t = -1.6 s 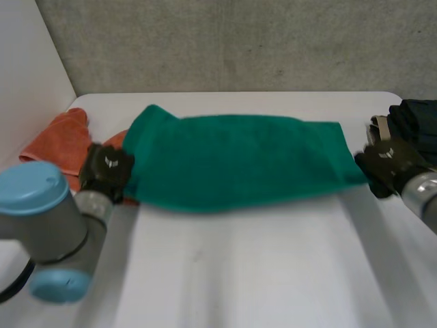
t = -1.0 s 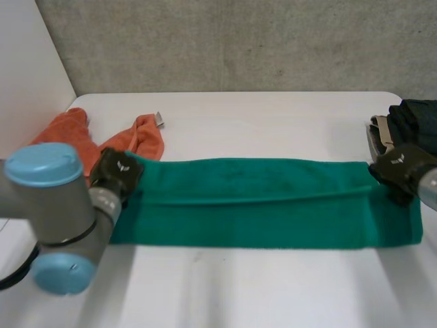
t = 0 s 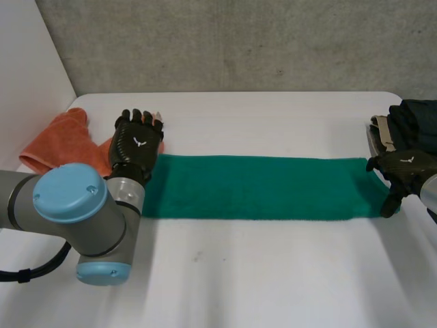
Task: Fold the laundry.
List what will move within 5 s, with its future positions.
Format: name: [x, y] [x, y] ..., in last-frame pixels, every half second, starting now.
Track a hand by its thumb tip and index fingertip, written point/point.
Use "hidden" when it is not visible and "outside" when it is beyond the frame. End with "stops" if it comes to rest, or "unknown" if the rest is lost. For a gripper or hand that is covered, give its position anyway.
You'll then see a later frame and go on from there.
green towel: [253, 187] [283, 193] [275, 192] [241, 193] [241, 197] [263, 203] [234, 206] [234, 204] [232, 205] [230, 205] [225, 195]
left robot hand: [152, 167]/[158, 121] [145, 174]/[155, 119] [121, 168]/[130, 102] [129, 168]/[140, 97] [169, 193]/[185, 128] [165, 192]/[182, 124] [164, 170]/[178, 100] [201, 219]/[211, 161] [206, 204]/[232, 139] [210, 188]/[254, 116] [210, 186]/[257, 114]
right robot hand: [385, 215]/[369, 169] outside outside [249, 170]/[225, 127] [295, 206]/[277, 170] [336, 191]/[320, 171] [247, 215]/[214, 160] [268, 217]/[253, 164] [257, 232]/[239, 177] [247, 248]/[225, 190] [238, 224]/[218, 179]

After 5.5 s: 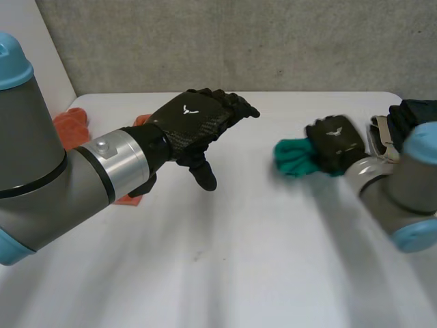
green towel: [314, 156] [404, 59] [421, 100] [421, 117] stops
orange towel: [94, 159] [94, 159] [94, 159] [94, 159] [94, 159] [94, 159] [96, 159] [169, 190] [198, 215] [201, 219] [201, 219]
left robot hand: [211, 188]/[258, 115] [211, 190]/[258, 117] [214, 197]/[262, 123] [218, 200]/[267, 126] [169, 173]/[204, 104] [107, 140]/[125, 77] [88, 157]/[95, 126] [195, 195]/[212, 153] [160, 218]/[184, 156] [169, 265]/[194, 204] [193, 298]/[218, 247]
right robot hand: [324, 169]/[311, 143] outside outside outside outside [304, 201]/[283, 139] [310, 216]/[288, 155] [330, 208]/[313, 145] [317, 206]/[291, 146] [301, 229]/[268, 173] [297, 251]/[262, 197]

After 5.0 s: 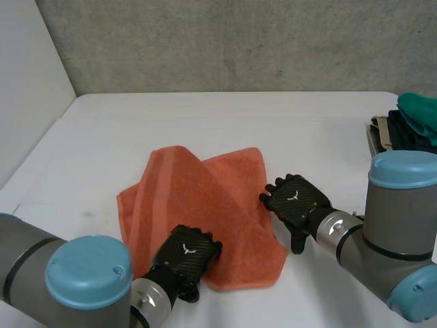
orange towel: [201, 219] [199, 219] [188, 197] [179, 178] [198, 170] [225, 164] [251, 159] [249, 173] [250, 178] stops
left robot hand: [193, 298]/[218, 247] [197, 277]/[216, 239] [160, 150]/[172, 123] [146, 116]/[160, 84] [141, 128]/[153, 99] [137, 151]/[148, 127] [134, 175]/[143, 156] [126, 201]/[138, 177] [125, 204]/[137, 180] [125, 206]/[136, 182] [124, 206]/[135, 183]
right robot hand: [297, 251]/[262, 197] [300, 260]/[264, 204] [300, 234]/[281, 176] [263, 186]/[262, 163] [273, 182]/[271, 164] [296, 189]/[287, 170] [318, 195]/[303, 175] [333, 193]/[299, 144] [343, 197]/[305, 167] [342, 177]/[317, 152] [337, 200]/[308, 171]

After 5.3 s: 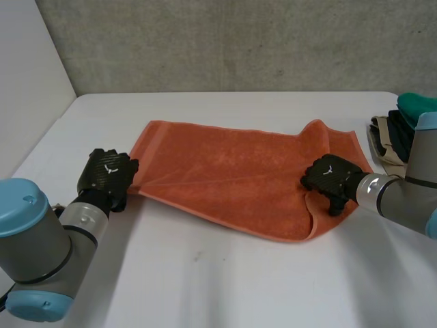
orange towel: [251, 178] [251, 178] [251, 178] [249, 176] [248, 174] [246, 172] [246, 173] [246, 172] [242, 169] [246, 174] [246, 175]
left robot hand: [123, 206]/[135, 183] [123, 210]/[134, 188] [123, 213]/[135, 191] [123, 216]/[134, 195] [123, 220]/[134, 199] [123, 224]/[133, 202] [123, 234]/[138, 202] [124, 220]/[137, 191] [107, 194]/[119, 166] [116, 228]/[135, 181] [124, 227]/[142, 184]
right robot hand: [333, 213]/[303, 182] [343, 200]/[321, 178] [339, 225]/[300, 191] [346, 216]/[317, 186] [353, 206]/[334, 182] [359, 196]/[351, 178] [361, 194]/[354, 176] [361, 196]/[353, 178] [369, 180]/[361, 162] [366, 187]/[358, 169] [363, 196]/[354, 178]

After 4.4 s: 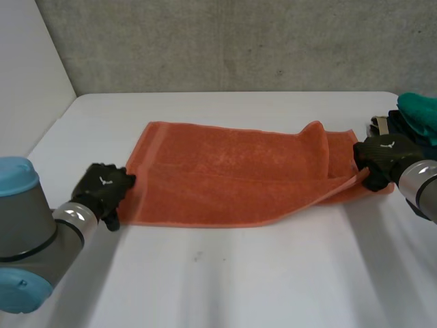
orange towel: [246, 174] [246, 175] [249, 175] [248, 183] [236, 165] [222, 92] [221, 103] [226, 169] [225, 183] [225, 184] [234, 185]
left robot hand: [114, 228]/[133, 180] [123, 228]/[142, 184] [126, 216]/[141, 183] [112, 215]/[126, 195] [87, 201]/[101, 179] [82, 118]/[88, 98] [84, 114]/[88, 96] [89, 162]/[96, 145] [107, 156]/[113, 138] [117, 174]/[128, 140] [113, 198]/[127, 148]
right robot hand: [367, 185]/[359, 167] [363, 195]/[354, 178] [363, 197]/[354, 179] [375, 205]/[364, 188] [384, 189]/[370, 170] [359, 117]/[349, 94] [349, 115]/[341, 93] [349, 160]/[340, 142] [337, 154]/[328, 133] [354, 179]/[342, 143] [383, 209]/[369, 173]

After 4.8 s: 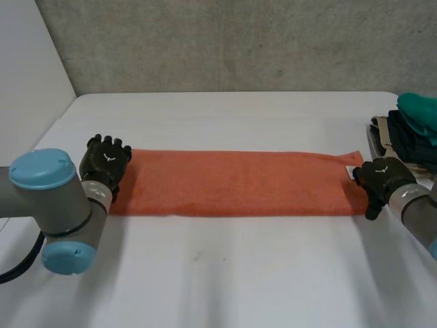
orange towel: [225, 184] [252, 187] [234, 187] [196, 189] [199, 190] [205, 192] [233, 205] [223, 207] [220, 207] stops
left robot hand: [114, 198]/[128, 149] [110, 197]/[124, 145] [86, 181]/[93, 121] [72, 174]/[76, 109] [135, 193]/[150, 133] [134, 203]/[148, 144] [131, 195]/[146, 130] [147, 182]/[159, 114] [192, 217]/[210, 154] [181, 211]/[205, 149] [196, 161]/[232, 86]
right robot hand: [370, 217]/[356, 176] [411, 193]/[398, 167] [302, 182]/[283, 164] [155, 211]/[121, 177] [267, 213]/[249, 159] [282, 222]/[274, 197] [286, 190]/[271, 169] [257, 188]/[237, 129] [269, 204]/[254, 149] [257, 232]/[235, 176] [233, 262]/[206, 200]

